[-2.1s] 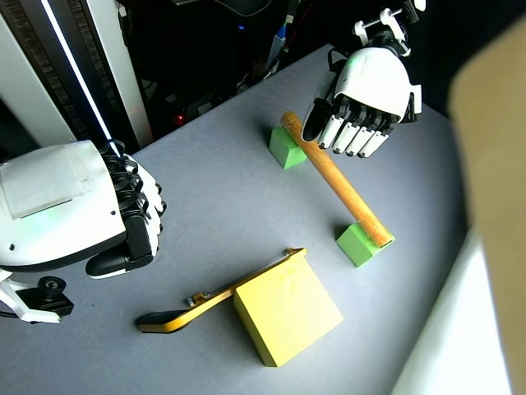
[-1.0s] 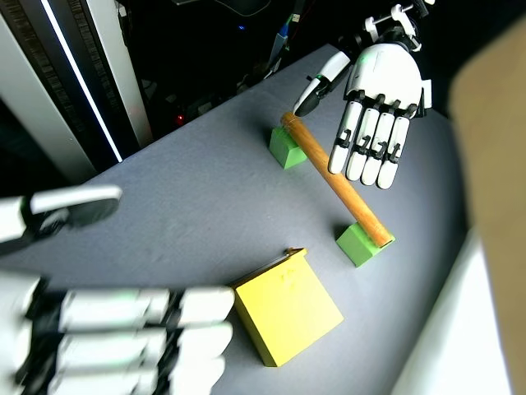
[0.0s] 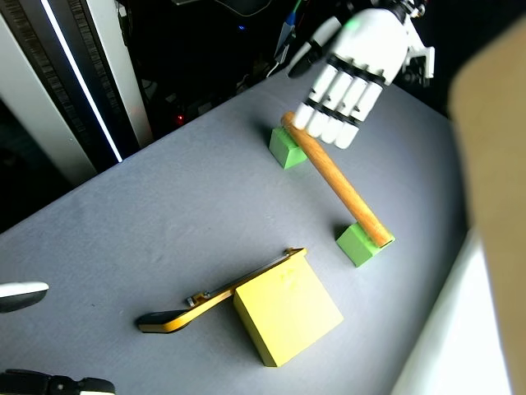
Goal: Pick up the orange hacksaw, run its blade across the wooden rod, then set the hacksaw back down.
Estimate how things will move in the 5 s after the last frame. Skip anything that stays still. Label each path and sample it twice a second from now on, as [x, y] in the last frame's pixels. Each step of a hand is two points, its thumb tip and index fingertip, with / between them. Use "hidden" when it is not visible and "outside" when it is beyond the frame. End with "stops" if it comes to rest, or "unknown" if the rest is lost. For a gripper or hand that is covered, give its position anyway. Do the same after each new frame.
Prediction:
orange hacksaw: [220, 295] [220, 295] [220, 295] [220, 295] [220, 295] [220, 295] [221, 295] [217, 283] [213, 271] [209, 259] [208, 253]
left robot hand: [48, 288]/[114, 387] [53, 297]/[128, 379] [58, 306]/[143, 370] [82, 307]/[165, 363] [122, 301]/[200, 349] [164, 286]/[242, 328] [178, 286]/[251, 328] [183, 283]/[240, 310] [189, 280]/[228, 293] [194, 277]/[216, 276] [190, 267]/[210, 263]
right robot hand: [290, 75]/[298, 127] [289, 63]/[290, 116] [287, 52]/[283, 105] [288, 54]/[282, 108] [288, 66]/[284, 118] [294, 68]/[292, 121] [294, 68]/[292, 121] [296, 67]/[294, 120] [299, 67]/[296, 119] stops

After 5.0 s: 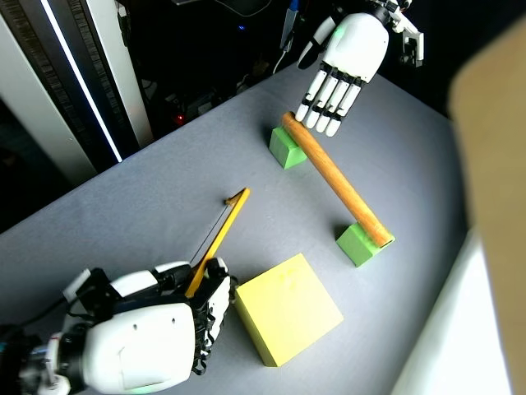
orange hacksaw: [208, 253] [215, 254] [224, 223] [242, 213] [261, 201] [285, 184] [288, 178] [294, 171] [302, 164] [316, 167] [331, 161]
left robot hand: [190, 267]/[210, 263] [202, 259]/[220, 255] [210, 217]/[228, 211] [219, 197]/[234, 193] [231, 177]/[244, 176] [258, 160]/[274, 158] [266, 154]/[279, 153] [274, 152]/[286, 152] [282, 152]/[293, 153] [295, 168]/[304, 169] [312, 165]/[322, 165]
right robot hand: [300, 67]/[298, 120] [297, 62]/[293, 114] [294, 62]/[289, 114] stops

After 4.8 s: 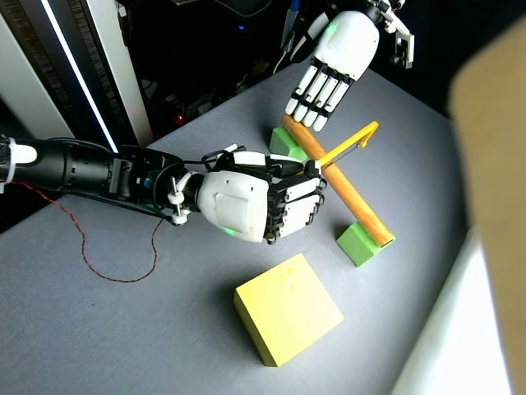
orange hacksaw: [325, 161] [339, 160] [346, 150] [342, 147] [323, 158] [297, 167] [270, 174] [233, 183] [219, 203] [213, 195] [201, 209]
left robot hand: [302, 165]/[312, 165] [326, 165]/[336, 165] [343, 145]/[352, 146] [335, 145]/[346, 147] [301, 160]/[312, 161] [276, 160]/[288, 161] [253, 156]/[268, 158] [215, 156]/[228, 159] [202, 175]/[210, 180] [198, 180]/[207, 184] [183, 201]/[189, 210]

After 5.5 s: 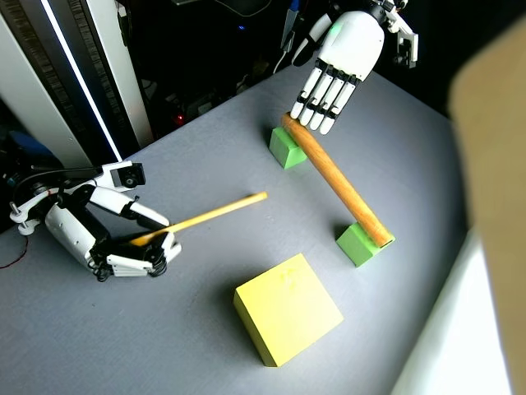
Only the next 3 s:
orange hacksaw: [190, 222] [194, 240] stops
left robot hand: [168, 223]/[171, 235] [169, 205]/[179, 278] [150, 171]/[163, 309] [141, 151]/[138, 251] [132, 131]/[113, 193] [123, 111]/[89, 136] [123, 103]/[86, 125]
right robot hand: [294, 64]/[293, 118] [293, 64]/[292, 117] [284, 67]/[290, 121] [285, 81]/[294, 120] [287, 94]/[298, 119] [288, 107]/[302, 118] [282, 110]/[296, 123]

